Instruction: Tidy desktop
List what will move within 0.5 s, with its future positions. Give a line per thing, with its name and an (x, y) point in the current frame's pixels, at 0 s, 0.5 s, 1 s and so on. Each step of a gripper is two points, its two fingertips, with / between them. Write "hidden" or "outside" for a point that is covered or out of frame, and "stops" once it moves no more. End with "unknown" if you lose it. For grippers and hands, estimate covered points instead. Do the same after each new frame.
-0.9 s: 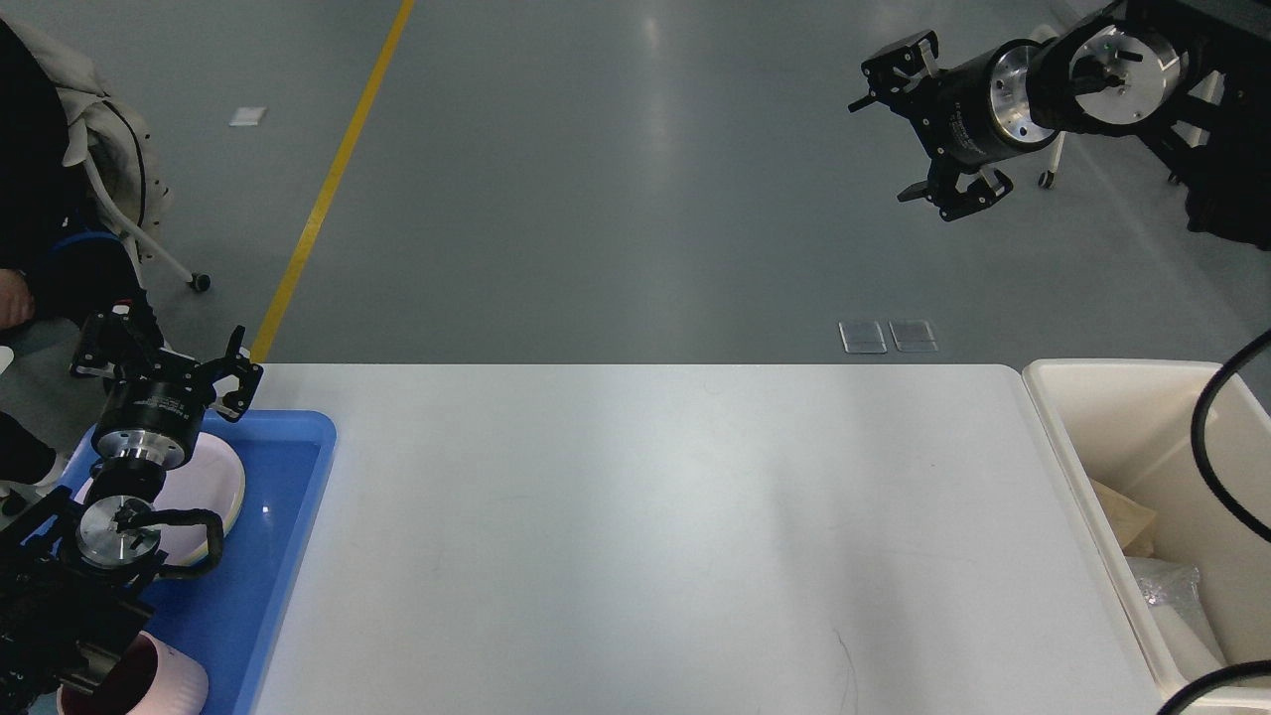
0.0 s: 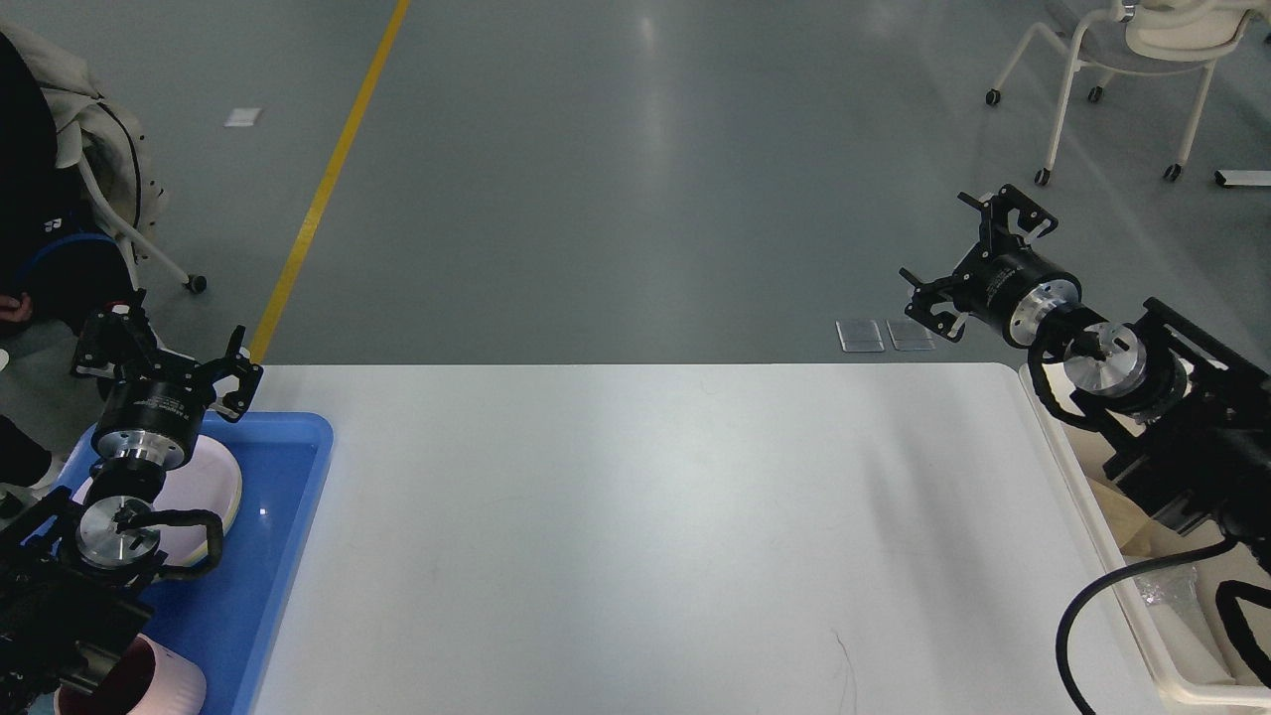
robot's right gripper: (957, 197)/(905, 265) (977, 226)/(914, 282)

